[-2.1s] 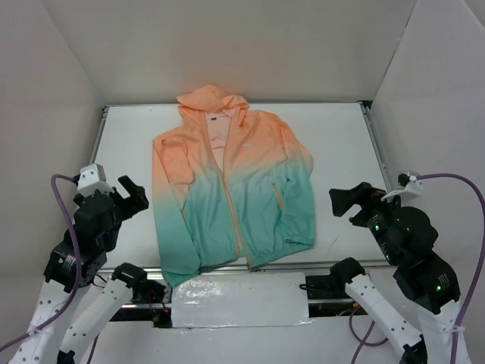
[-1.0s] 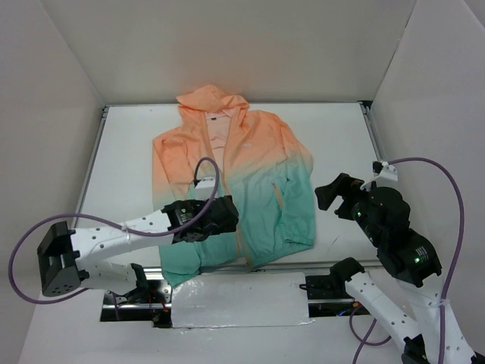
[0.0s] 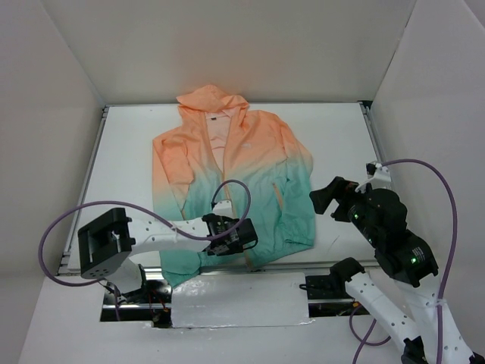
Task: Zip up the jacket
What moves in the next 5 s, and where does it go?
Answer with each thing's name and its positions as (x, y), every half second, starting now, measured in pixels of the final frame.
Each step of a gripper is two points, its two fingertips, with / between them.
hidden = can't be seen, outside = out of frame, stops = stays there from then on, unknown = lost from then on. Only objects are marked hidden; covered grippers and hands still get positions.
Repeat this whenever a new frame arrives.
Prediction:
robot's left gripper: (217, 249)/(236, 246) (219, 250)/(234, 248) (226, 250)/(229, 249) (227, 245)/(227, 245) (224, 242)/(224, 242) (225, 244)/(225, 244) (216, 249)/(216, 249) (220, 247)/(220, 247) stops
robot's right gripper: (312, 193)/(337, 198) (311, 195)/(335, 199) (311, 195)/(335, 200) (308, 197)/(332, 200) (264, 222)/(278, 222) (243, 236)/(256, 233) (247, 253)/(258, 248) (226, 248)/(236, 244) (219, 248)/(227, 246) (225, 248)/(233, 248) (222, 243)/(226, 243)

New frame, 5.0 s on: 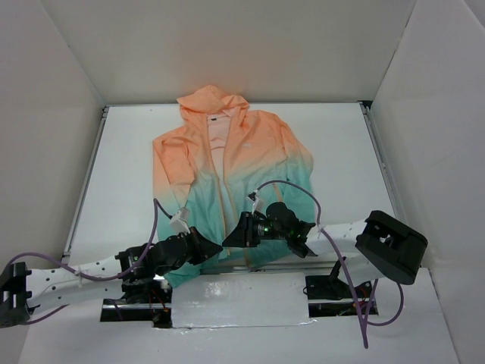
robot's right gripper: (223, 243)/(226, 243) (226, 242)/(226, 242) (228, 242)/(228, 242) (225, 241)/(225, 241) (224, 242)/(224, 242) (224, 243)/(224, 243) (226, 237)/(239, 236) (248, 247)/(259, 244) (251, 256)/(261, 252) (249, 260)/(258, 256) (250, 262)/(258, 259)

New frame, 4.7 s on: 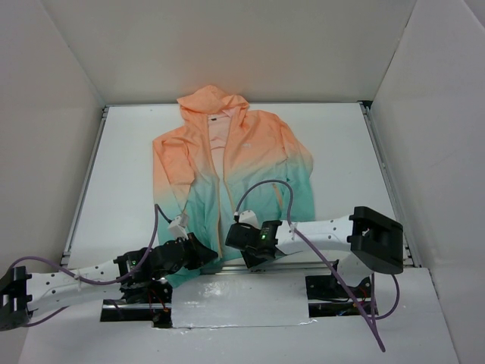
robot's left gripper: (215, 253)/(216, 253) (215, 253)/(217, 253) (217, 252)/(218, 252) (228, 234)/(229, 234) (224, 232)/(225, 232) (227, 233)/(228, 233) stops
robot's right gripper: (249, 262)/(259, 257) (252, 261)/(255, 260) (246, 261)/(247, 260) (240, 250)/(241, 250) (244, 242)/(245, 241) (240, 239)/(240, 238) stops

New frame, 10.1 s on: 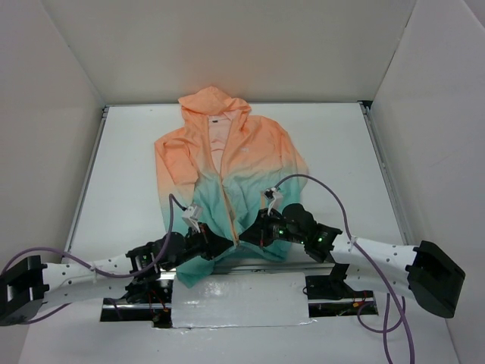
robot's left gripper: (232, 242)/(233, 242) (234, 245)/(235, 245) (235, 250)/(236, 250) (234, 259)/(235, 259) (234, 259)/(235, 259) (235, 259)/(236, 260) (236, 259)/(237, 260) (236, 259)/(237, 260) stops
robot's right gripper: (240, 235)/(241, 235) (244, 237)/(244, 237) (243, 243)/(245, 243) (241, 238)/(249, 237) (246, 268)/(252, 265) (239, 269)/(245, 267) (238, 264)/(242, 264) (237, 265)/(243, 264) (239, 267)/(244, 266) (240, 268)/(243, 268) (240, 267)/(247, 266)

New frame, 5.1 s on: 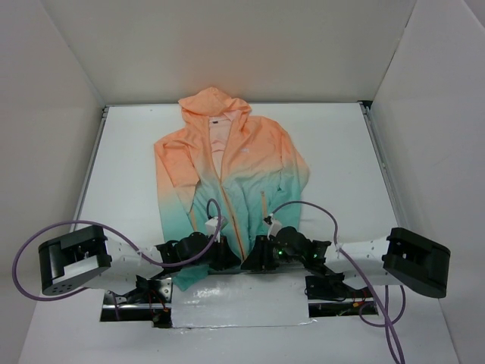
robot's left gripper: (240, 260)/(241, 261) (243, 259)/(244, 259) (245, 259)/(246, 259) (245, 259)/(246, 259) (246, 258)/(247, 258) (246, 256)/(247, 256) (248, 253)/(249, 254) (246, 255)/(247, 256) stops
robot's right gripper: (241, 266)/(247, 266) (243, 267)/(247, 267) (245, 267)/(248, 267) (247, 267)/(247, 267) (245, 266)/(245, 266) (247, 263)/(247, 263) (247, 261)/(247, 261) (247, 263)/(247, 263) (248, 259)/(248, 259) (247, 252)/(247, 252) (251, 249)/(251, 249)

